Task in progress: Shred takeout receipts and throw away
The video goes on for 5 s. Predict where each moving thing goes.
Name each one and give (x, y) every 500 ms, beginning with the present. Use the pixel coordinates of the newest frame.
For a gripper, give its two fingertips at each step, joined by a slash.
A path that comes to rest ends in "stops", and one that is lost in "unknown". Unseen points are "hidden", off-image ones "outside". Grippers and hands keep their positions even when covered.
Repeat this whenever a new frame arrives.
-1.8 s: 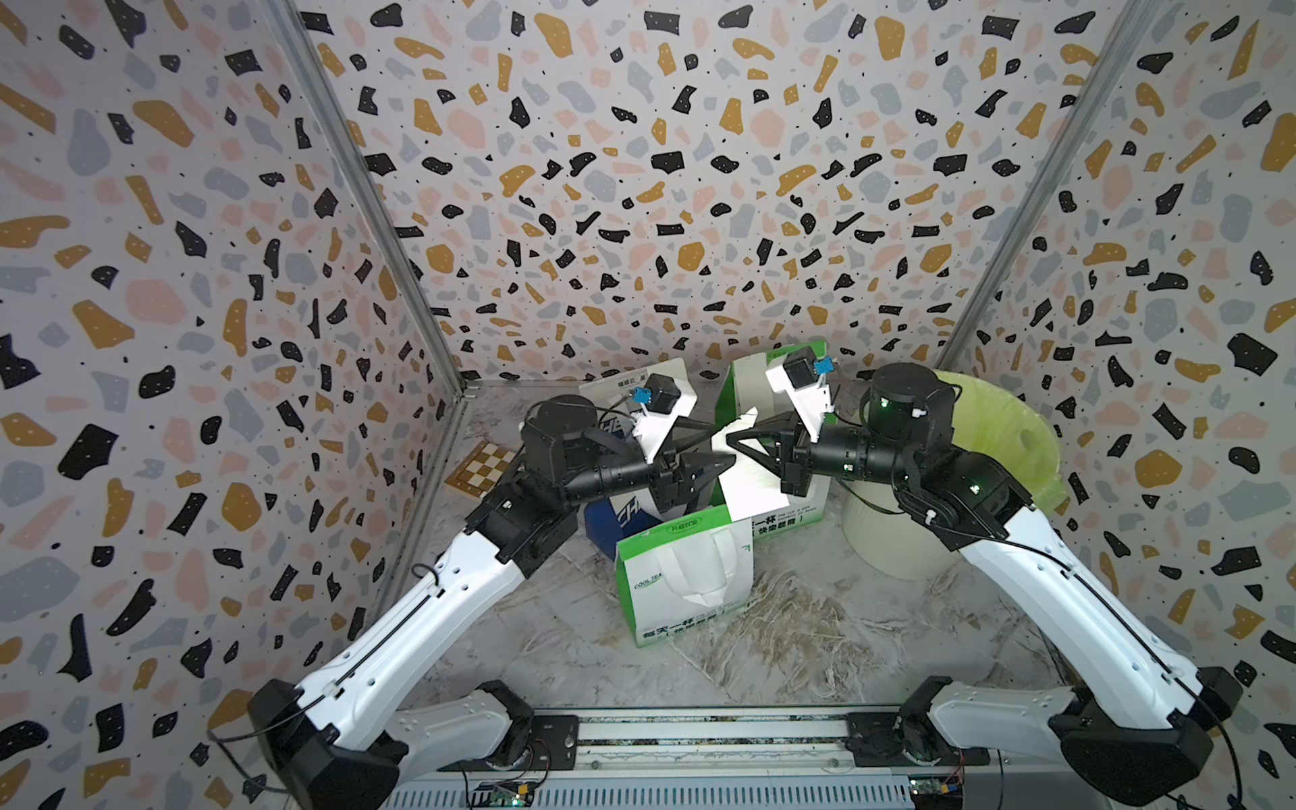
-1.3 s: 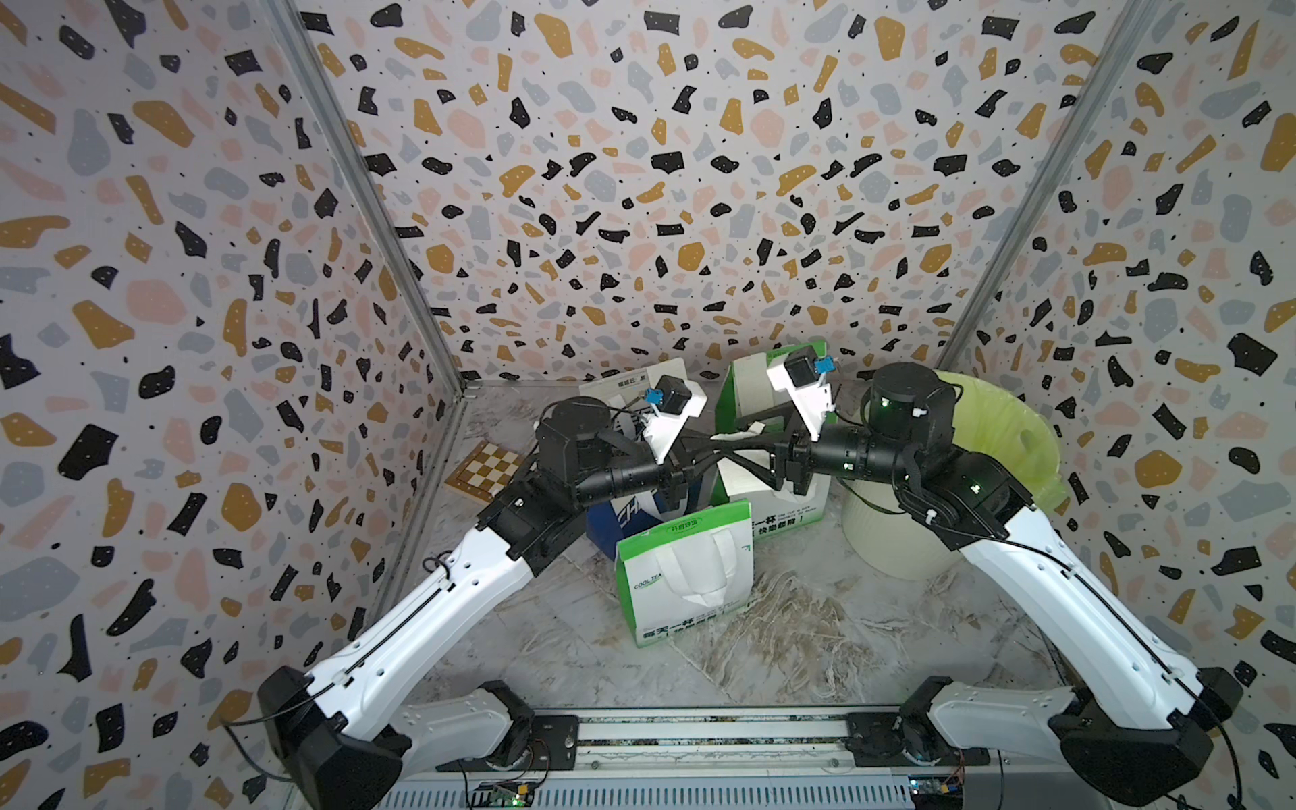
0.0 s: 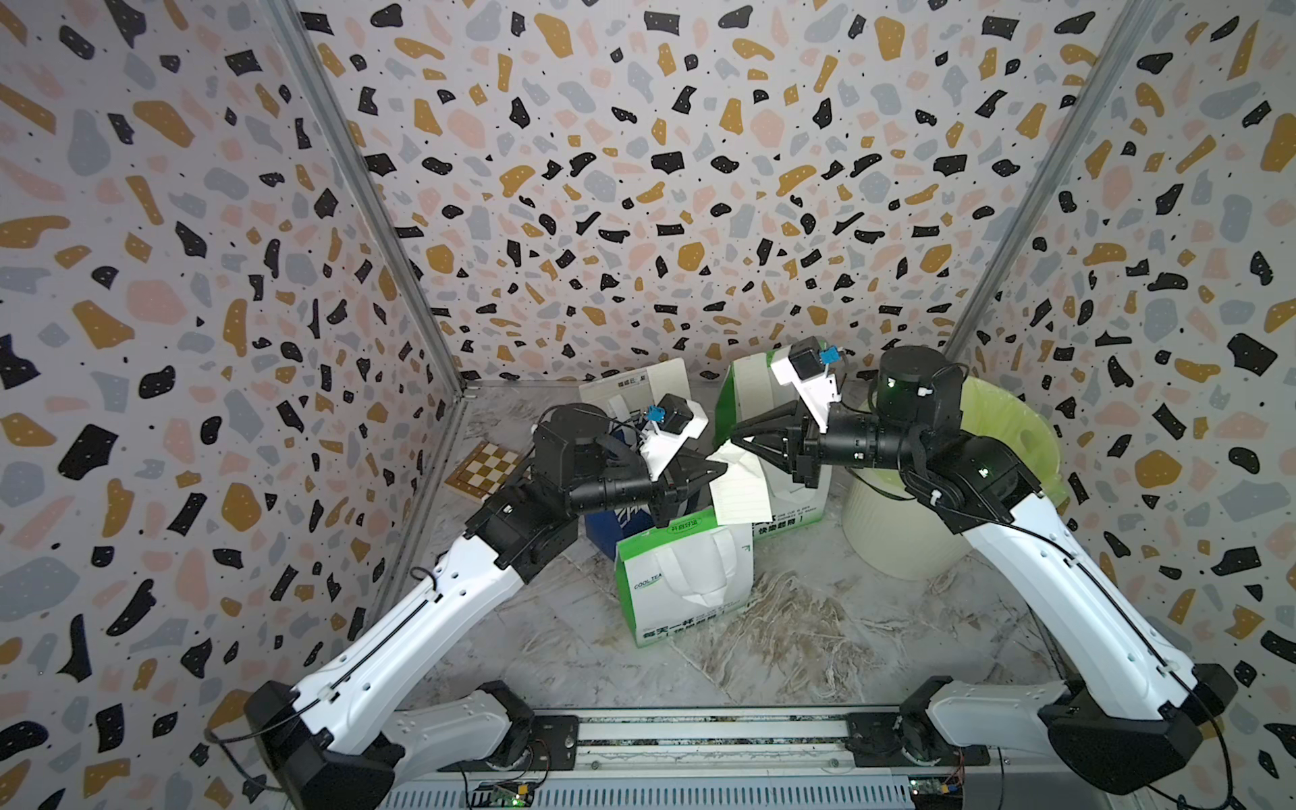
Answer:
white paper receipt: (739, 484) (745, 484) (757, 482) (767, 479) (770, 472) (768, 471) (757, 502) (741, 546) stops
robot's left gripper: (725, 468)/(725, 469) (717, 457)/(730, 482) (727, 444)/(736, 463) (741, 449)/(743, 451) (736, 440)/(744, 451) (747, 452)/(748, 453) (735, 478)/(736, 479) (729, 529)/(729, 530) (725, 536)/(725, 538) (724, 530)/(724, 531) (722, 526)/(722, 527)
robot's right gripper: (731, 433)/(733, 428) (733, 438)/(733, 437) (738, 431)/(739, 430) (739, 427)/(739, 427) (740, 425)/(740, 425) (741, 421)/(741, 421) (741, 437)/(758, 416) (742, 479)/(744, 451) (735, 511)/(734, 481) (724, 507)/(725, 496) (724, 505)/(724, 504)

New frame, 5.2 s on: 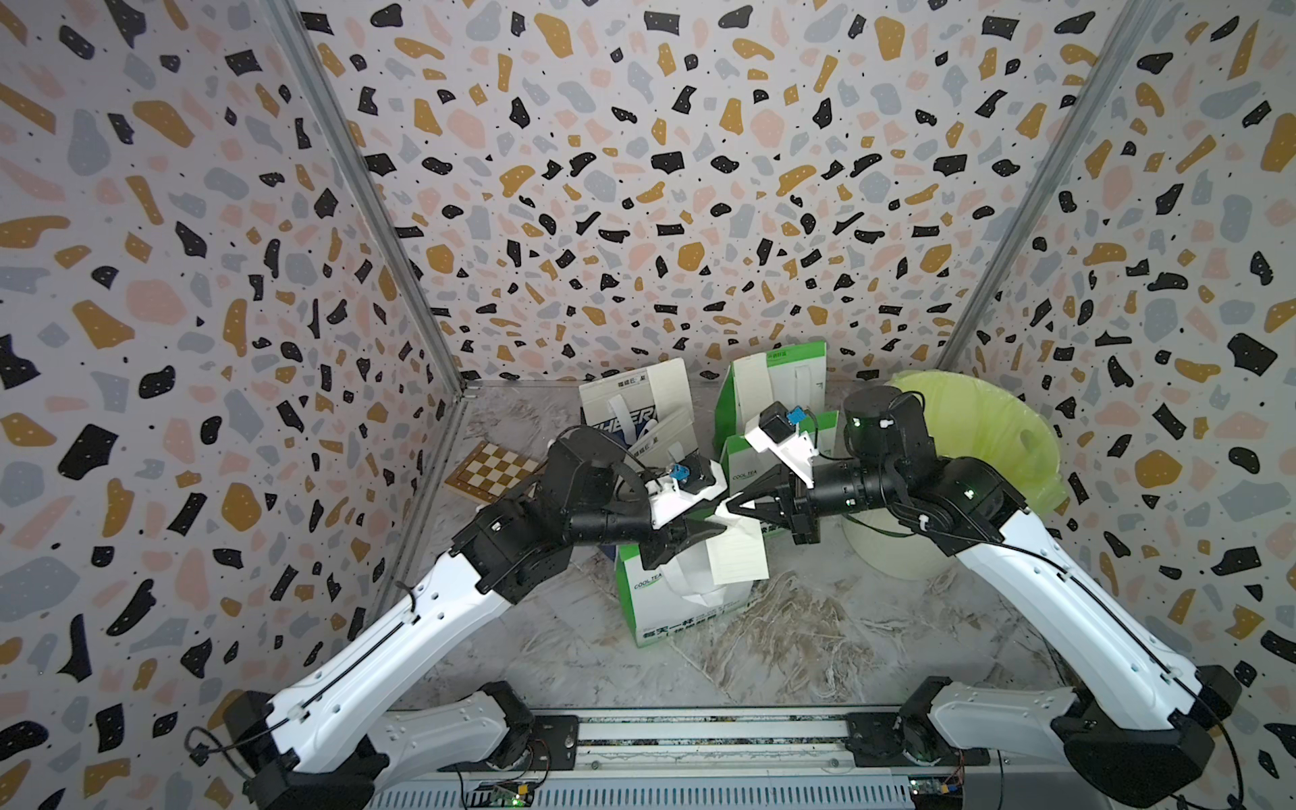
white paper receipt: (735, 543) (733, 520) (741, 514) (741, 510) (737, 506) (734, 501) (728, 490) (712, 459) (711, 450) (731, 465) (743, 463)
torn receipt piece: hidden hidden hidden hidden hidden hidden hidden (841, 437) (913, 422) (919, 448) hidden
robot's left gripper: (716, 505)/(722, 528) (714, 478)/(727, 508) (733, 478)/(737, 485) (733, 481)/(733, 482) (733, 483)/(734, 484) (730, 480)/(731, 481) (720, 463)/(721, 465) (676, 427)/(678, 428) (708, 427)/(709, 428) (726, 445)/(727, 446) (735, 448)/(736, 449)
robot's right gripper: (725, 502)/(726, 502) (734, 479)/(734, 479) (738, 471)/(738, 470) (739, 471)/(740, 468) (731, 475)/(732, 472) (732, 468)/(732, 467) (753, 439)/(754, 439) (842, 405)/(842, 405) (967, 372)/(967, 372) (919, 407)/(951, 421) (864, 399)/(882, 389)

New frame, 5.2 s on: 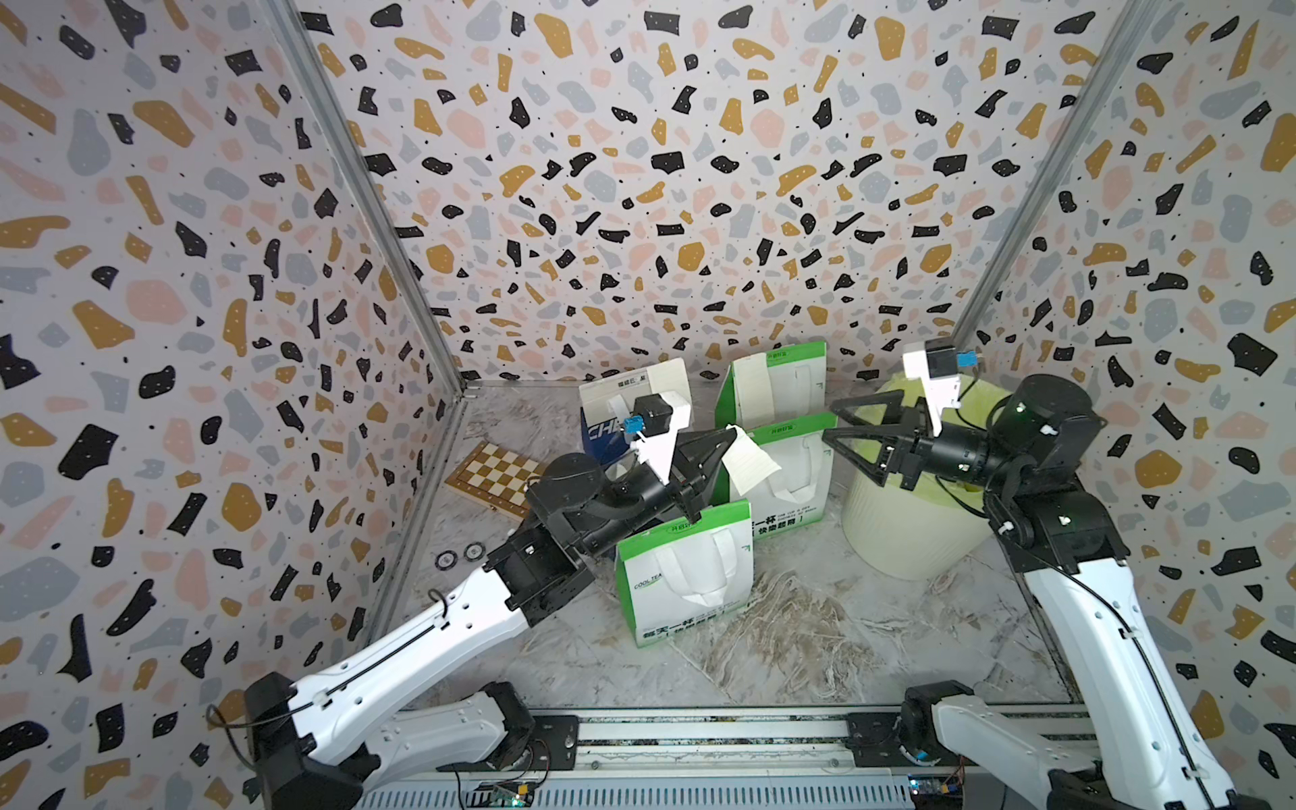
white paper receipt: (747, 462) (750, 456) (752, 451) (750, 466) (748, 492) (752, 496) (754, 495) (756, 492) (757, 493) (762, 491) (768, 491)
robot's left gripper: (732, 431)/(733, 432) (730, 420)/(731, 421) (709, 414)/(739, 442) (707, 409)/(729, 482) (737, 456)/(745, 502) (743, 480)/(744, 490) (746, 489)/(746, 490) (748, 483)/(748, 484) (743, 484)/(744, 485) (749, 474)/(749, 475) (754, 474)/(754, 475)
robot's right gripper: (823, 432)/(831, 407) (758, 458)/(760, 439) (757, 446)/(757, 446) (755, 464)/(755, 464) (742, 486)/(742, 486) (744, 486)/(744, 486) (741, 490)/(748, 467) (760, 493)/(762, 467) (765, 478)/(768, 455) (765, 480)/(765, 469) (762, 475)/(761, 471)

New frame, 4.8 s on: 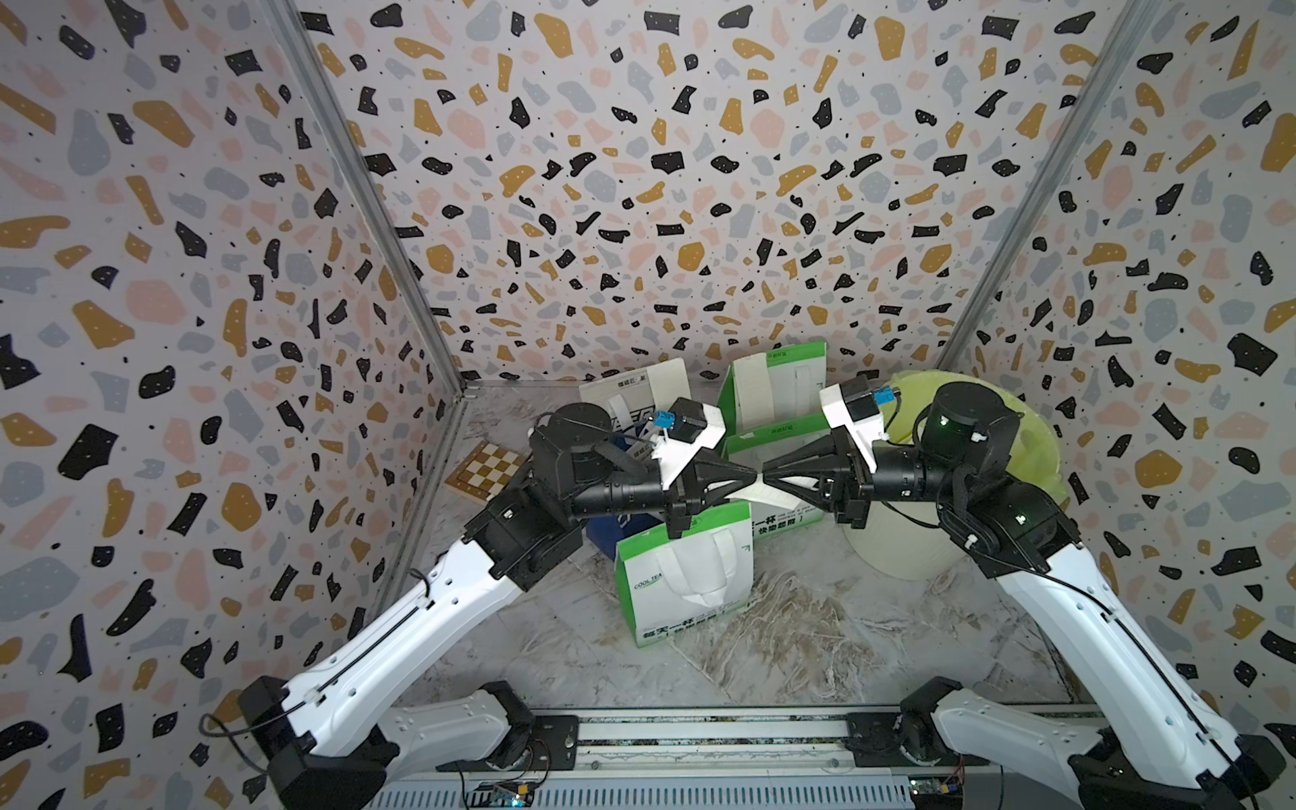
white paper receipt: (767, 492) (770, 490) (759, 497) (749, 503) (750, 497) (753, 488) (755, 480) (758, 479) (759, 472) (810, 409) (912, 428)
robot's left gripper: (753, 475)/(753, 477) (754, 473)/(754, 474) (750, 468)/(751, 469) (747, 493)/(747, 494) (739, 471)/(739, 473) (748, 462)/(749, 463) (755, 462)/(755, 464) (757, 458)/(757, 459) (757, 454)/(758, 455) (733, 425)/(767, 479) (673, 398)/(723, 454)
robot's right gripper: (763, 477)/(763, 470) (756, 473)/(756, 472) (752, 461)/(752, 461) (753, 446)/(753, 446) (886, 387)/(886, 388) (904, 409)/(928, 421) (852, 410)/(868, 409) (783, 464)/(785, 441) (754, 469)/(755, 462) (800, 410)/(800, 410) (932, 430)/(933, 431)

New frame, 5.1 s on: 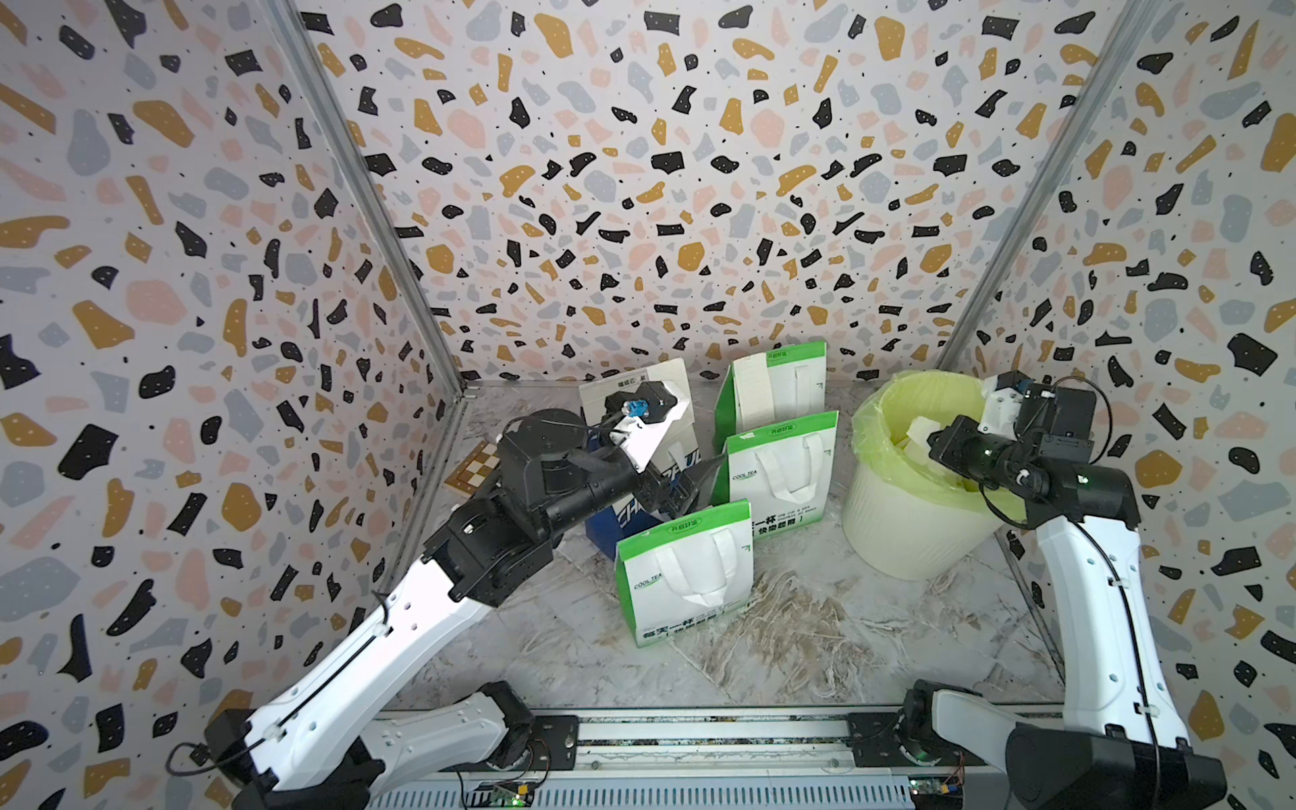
white paper receipt: (753, 391) (753, 391) (753, 391) (753, 391) (754, 393) (754, 397) (755, 400) (738, 409) (725, 415) stops
green and white takeout bag: (772, 413) (772, 413) (772, 413) (772, 413) (772, 414) (773, 415) (773, 417) (757, 425) (743, 433) stops
robot's left gripper: (671, 401)/(720, 457) (675, 392)/(715, 432) (714, 347)/(749, 380) (732, 369)/(759, 394) (723, 343)/(752, 375) (744, 367)/(763, 393) (754, 388)/(755, 389) (738, 410)/(739, 411) (721, 408)/(722, 408) stops
robot's right gripper: (929, 434)/(931, 435) (910, 424)/(938, 440) (853, 407)/(883, 406) (836, 413)/(866, 406) (834, 417)/(865, 409) (824, 417)/(855, 407) (827, 420)/(858, 411) (785, 388)/(819, 383) (737, 406)/(771, 405) (722, 389)/(751, 384) (722, 400)/(735, 397)

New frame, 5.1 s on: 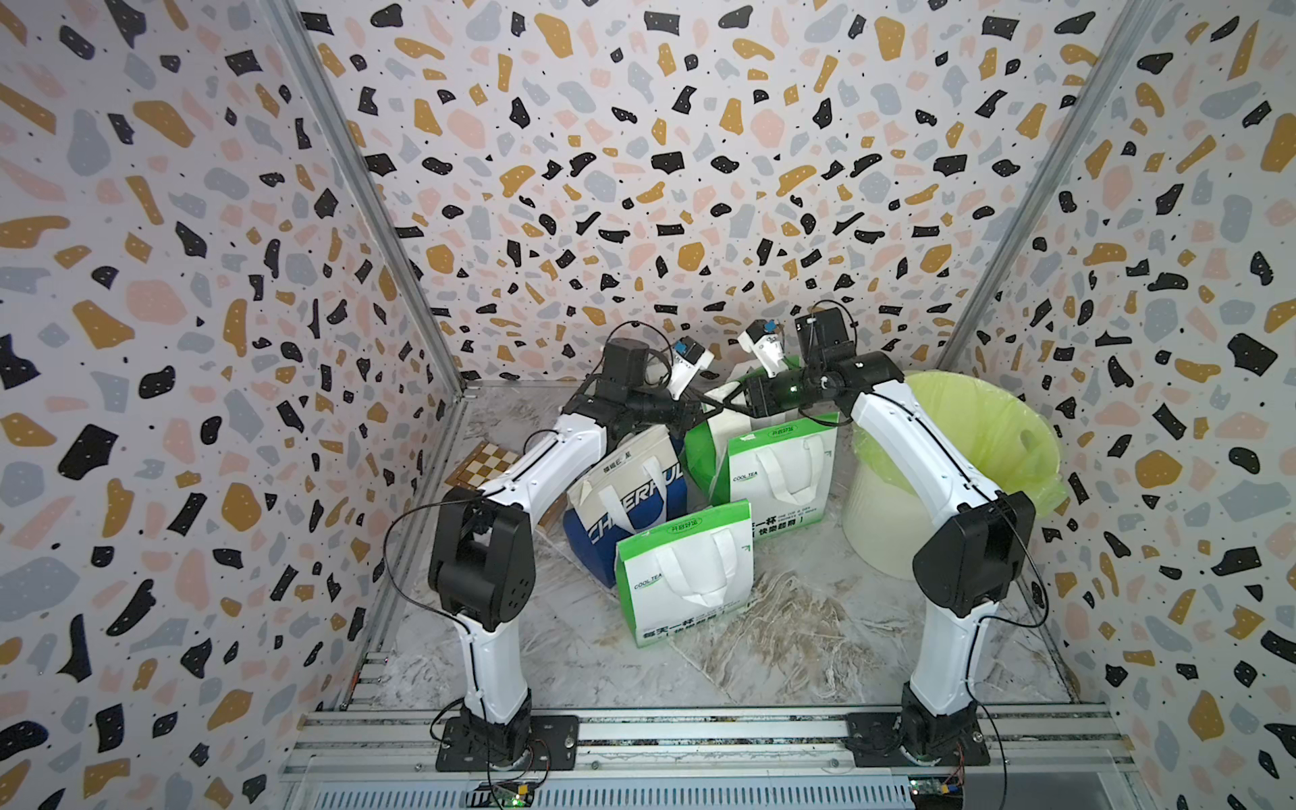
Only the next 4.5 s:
white paper receipt: (727, 415) (729, 425) (735, 415) (733, 418) (731, 421) (729, 423) (729, 421) (730, 413) (746, 411) (755, 409)
robot's right gripper: (724, 399)/(733, 397) (724, 401)/(724, 401) (739, 396)/(739, 396) (735, 399)/(736, 399) (722, 405)/(730, 402) (714, 405)/(717, 404) (712, 402)/(713, 402) (718, 396)/(718, 396) (738, 376)/(738, 376) (745, 378)/(745, 378)

